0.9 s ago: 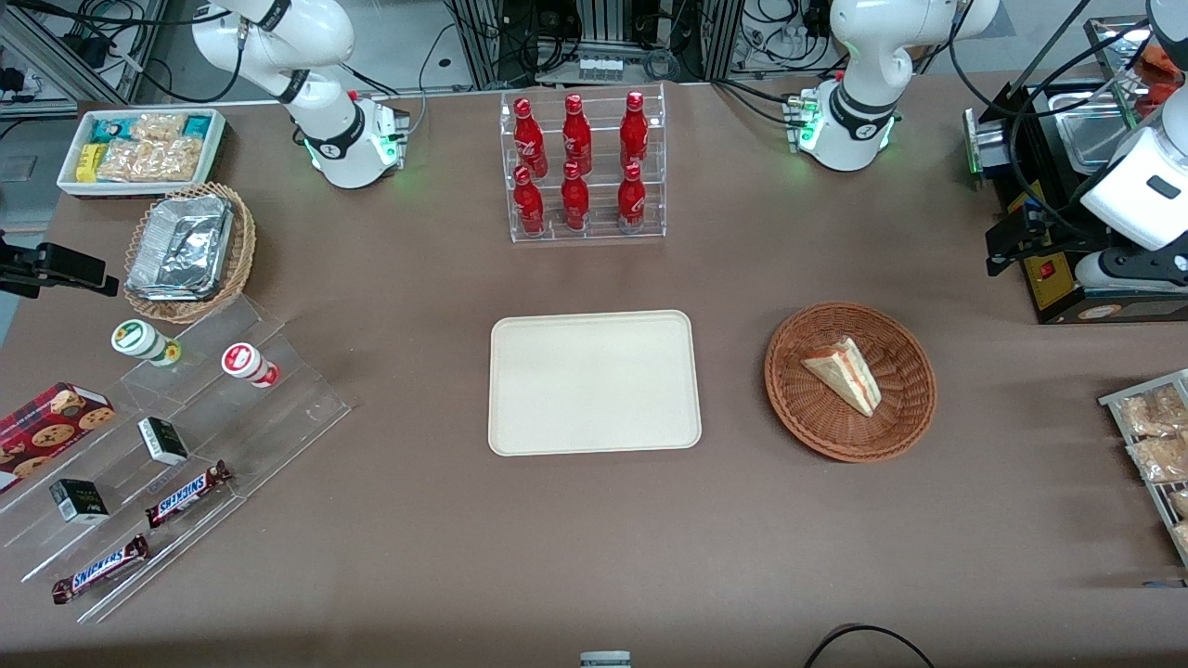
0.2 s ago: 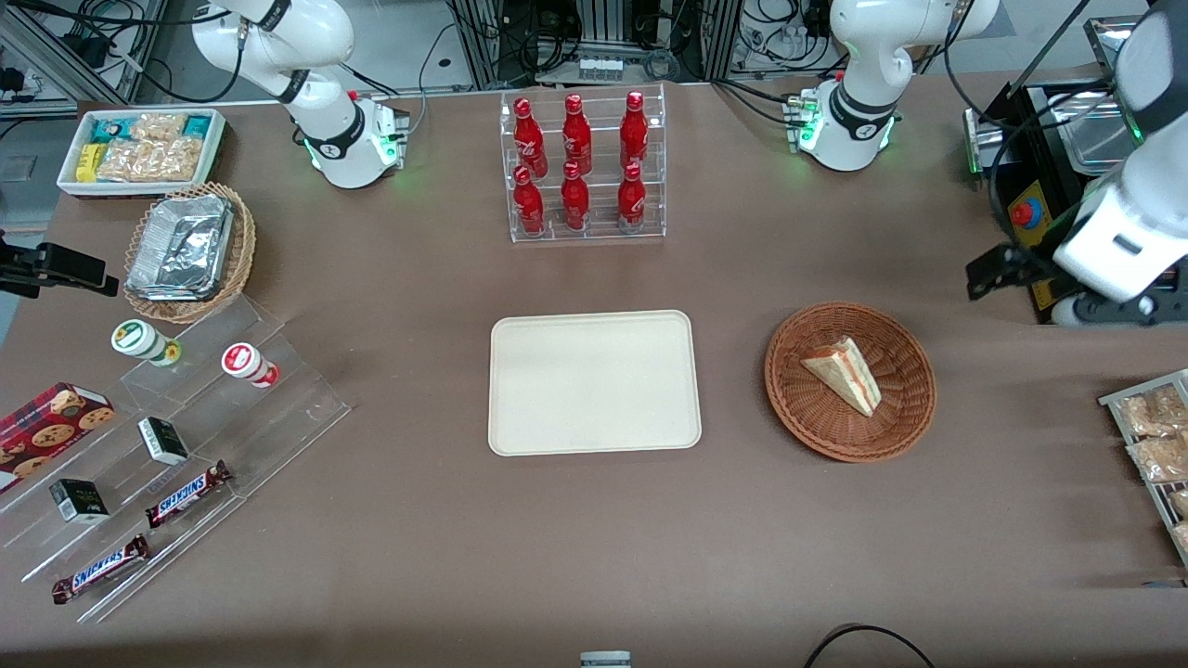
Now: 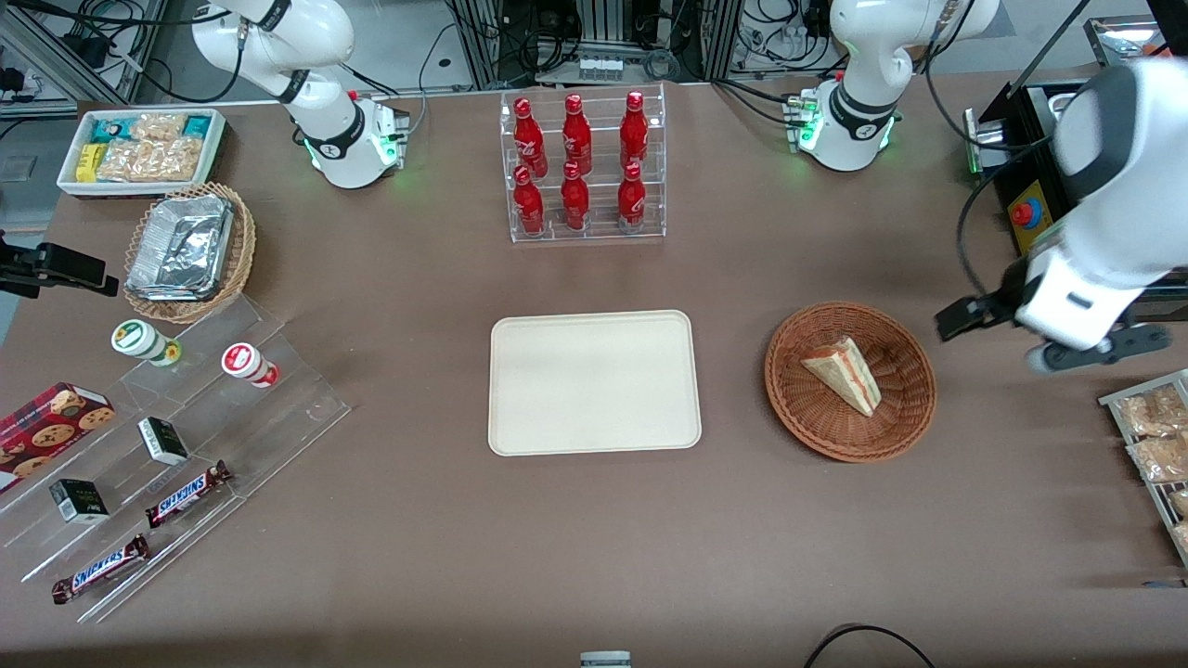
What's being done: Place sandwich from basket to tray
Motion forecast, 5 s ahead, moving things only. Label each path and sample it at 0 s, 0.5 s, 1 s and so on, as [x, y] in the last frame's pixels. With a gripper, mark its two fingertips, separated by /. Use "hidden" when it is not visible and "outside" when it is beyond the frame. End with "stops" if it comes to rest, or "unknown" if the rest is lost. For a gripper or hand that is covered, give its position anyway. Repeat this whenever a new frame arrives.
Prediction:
triangular sandwich: [845, 375] [845, 375] [845, 375] [845, 375] [846, 377] [848, 381] [846, 395] [754, 395] [620, 387] [596, 380] [592, 376]
gripper: [943, 335]/[1007, 320] [887, 377]/[927, 343] [840, 383]/[873, 348] [833, 381]/[866, 347] [827, 378]/[860, 345] [833, 371]/[847, 357] [872, 380]/[879, 374] [729, 366]/[737, 362] [604, 356]/[612, 355] [589, 356]/[597, 356] [588, 357]/[602, 356]

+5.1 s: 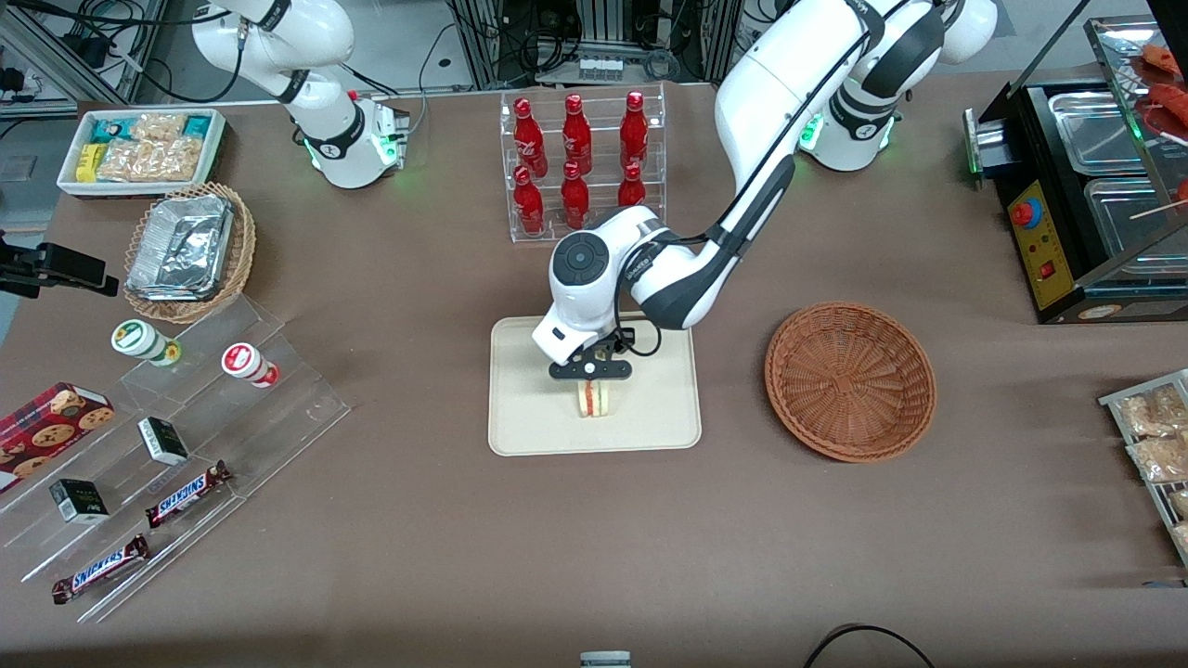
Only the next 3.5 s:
gripper: [585, 357]/[605, 356] [565, 359]/[615, 357] [596, 357]/[656, 346] [737, 340]/[804, 316] [843, 303]/[918, 289] [948, 274]/[1030, 272] [1006, 258]/[1089, 260] [1021, 246]/[1103, 247]

